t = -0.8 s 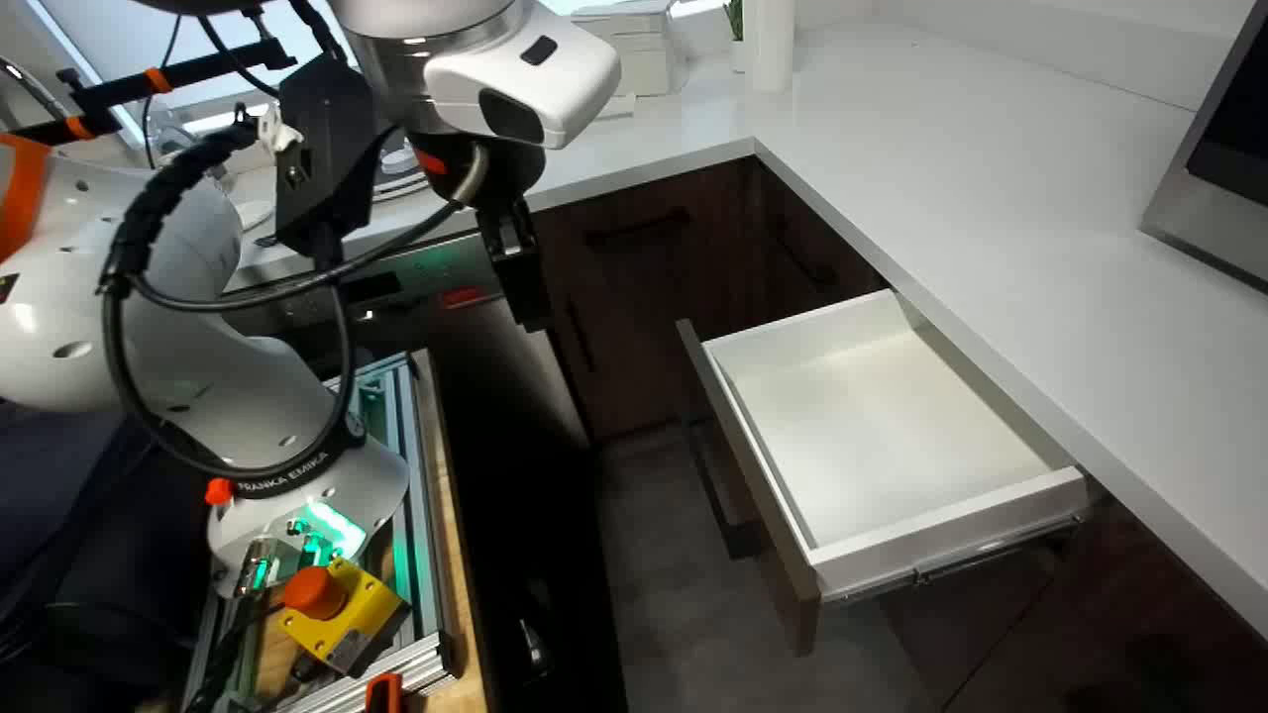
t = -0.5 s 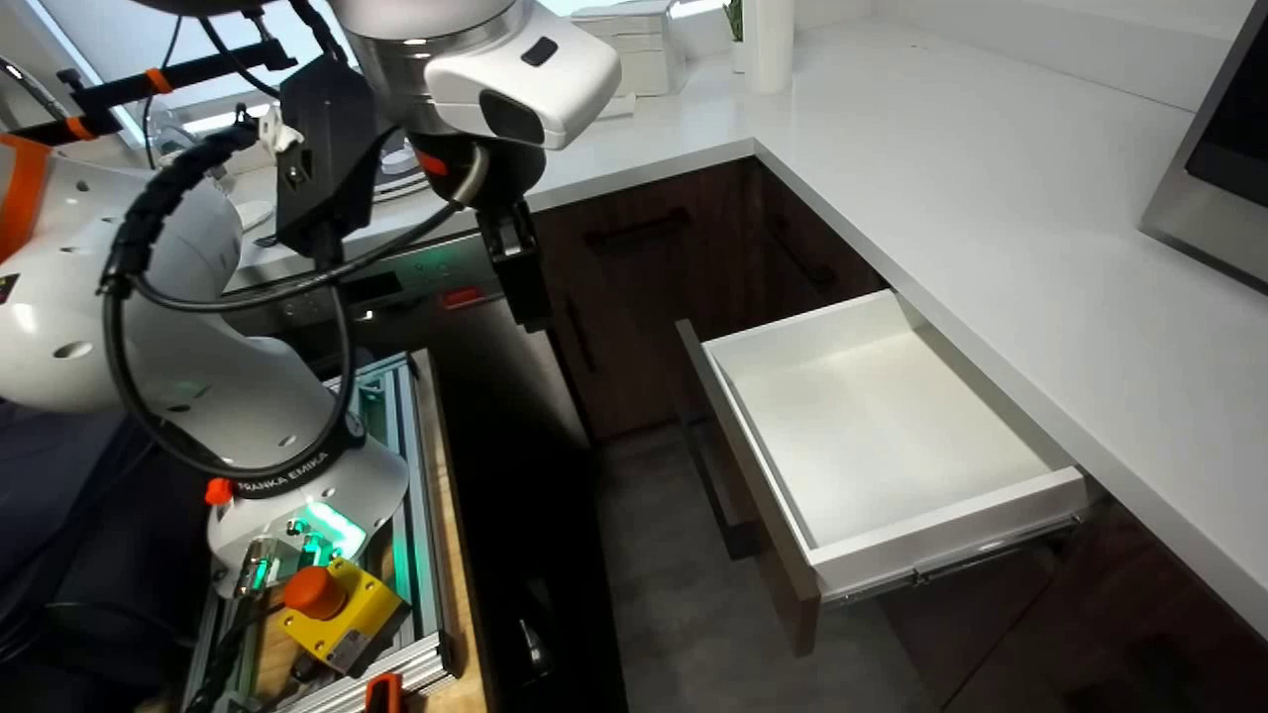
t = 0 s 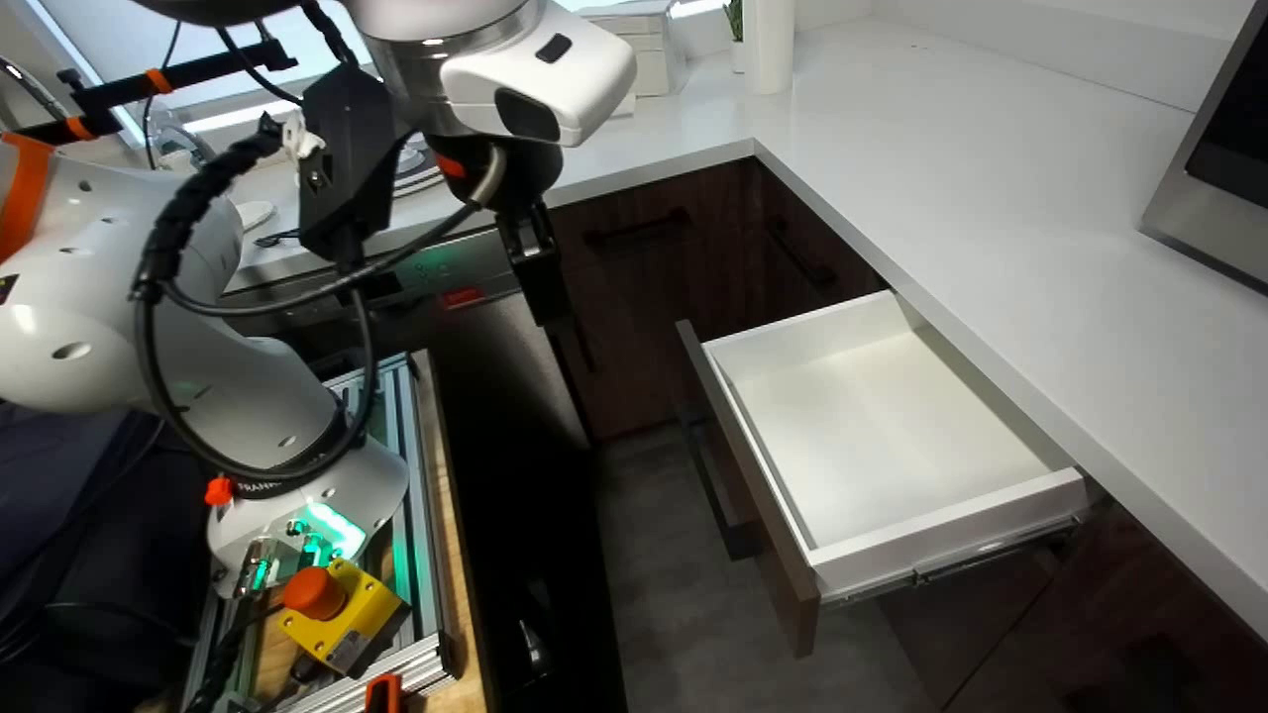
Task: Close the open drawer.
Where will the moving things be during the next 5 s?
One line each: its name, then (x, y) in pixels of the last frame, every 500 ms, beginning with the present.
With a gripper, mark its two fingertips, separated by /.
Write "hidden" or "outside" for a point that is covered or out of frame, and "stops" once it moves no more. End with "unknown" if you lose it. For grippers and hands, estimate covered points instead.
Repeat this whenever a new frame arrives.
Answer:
white drawer with dark wood front: (864, 452) (864, 452) (864, 452) (867, 451) (882, 448) (922, 437) (953, 429) (969, 426) (1007, 415) (1036, 408) (1043, 406)
gripper: (561, 329)/(537, 256) (632, 376)/(609, 314) (678, 407)/(669, 387) (703, 412)/(703, 411) (724, 424)/(724, 424) (782, 412)/(782, 412) (816, 404)/(815, 404) (835, 403)/(835, 402) (888, 392)/(888, 392) (935, 384)/(934, 383) (953, 378)/(952, 378)

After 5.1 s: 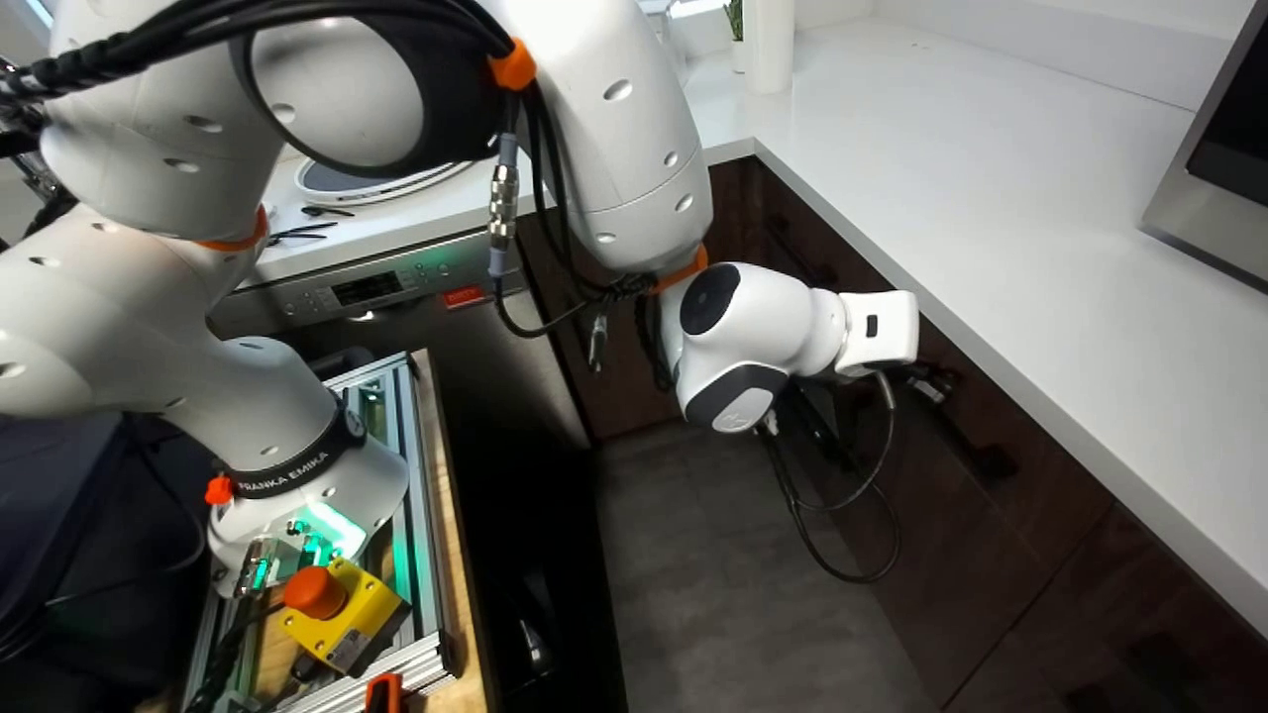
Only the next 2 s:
gripper: (953, 378)/(953, 378) (951, 365)/(951, 364) (891, 321)/(863, 300) (747, 294)/(703, 263) (671, 322)/(633, 288)

